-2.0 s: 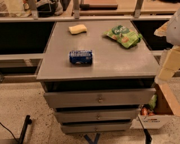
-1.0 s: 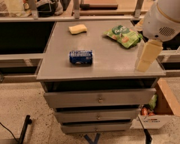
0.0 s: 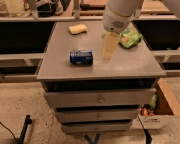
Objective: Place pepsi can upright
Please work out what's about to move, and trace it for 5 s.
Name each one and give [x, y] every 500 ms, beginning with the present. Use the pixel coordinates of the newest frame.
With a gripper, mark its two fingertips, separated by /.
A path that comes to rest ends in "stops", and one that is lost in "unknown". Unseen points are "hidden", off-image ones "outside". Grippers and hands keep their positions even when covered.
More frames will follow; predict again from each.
blue pepsi can: [81, 57] [81, 57] [81, 57] [81, 57] [81, 57] [81, 57] [81, 57] [81, 58] [82, 58] [83, 54] [84, 50]
robot gripper: [105, 61]/[107, 21] [96, 62]/[97, 23] [89, 65]/[90, 28] [85, 67]/[85, 31] [82, 69]/[82, 34] [79, 70]/[79, 36] [76, 71]/[75, 38] [76, 69]/[75, 45] [75, 66]/[74, 53] [75, 60]/[76, 48] [76, 55]/[77, 43]

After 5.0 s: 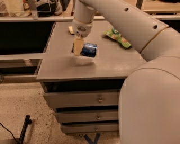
blue pepsi can: [84, 50] [88, 44] [89, 40] [89, 39] [89, 39] [85, 39] [82, 39] [82, 42] [84, 45] [86, 49] [87, 50]
robot gripper: [76, 55]/[77, 43] [79, 47]/[80, 36] [80, 40]/[82, 30] [80, 39]/[82, 29] [80, 38]/[82, 28] [78, 38]/[80, 28] [75, 39]/[78, 28] [76, 42]/[78, 32] [78, 45]/[80, 35] [80, 48]/[82, 39] [83, 51]/[88, 39]

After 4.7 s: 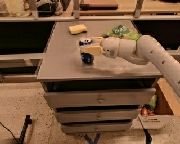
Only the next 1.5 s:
robot gripper: [81, 49]/[83, 40] [84, 52]/[90, 38] [87, 55]/[98, 37] [89, 57]/[103, 36]

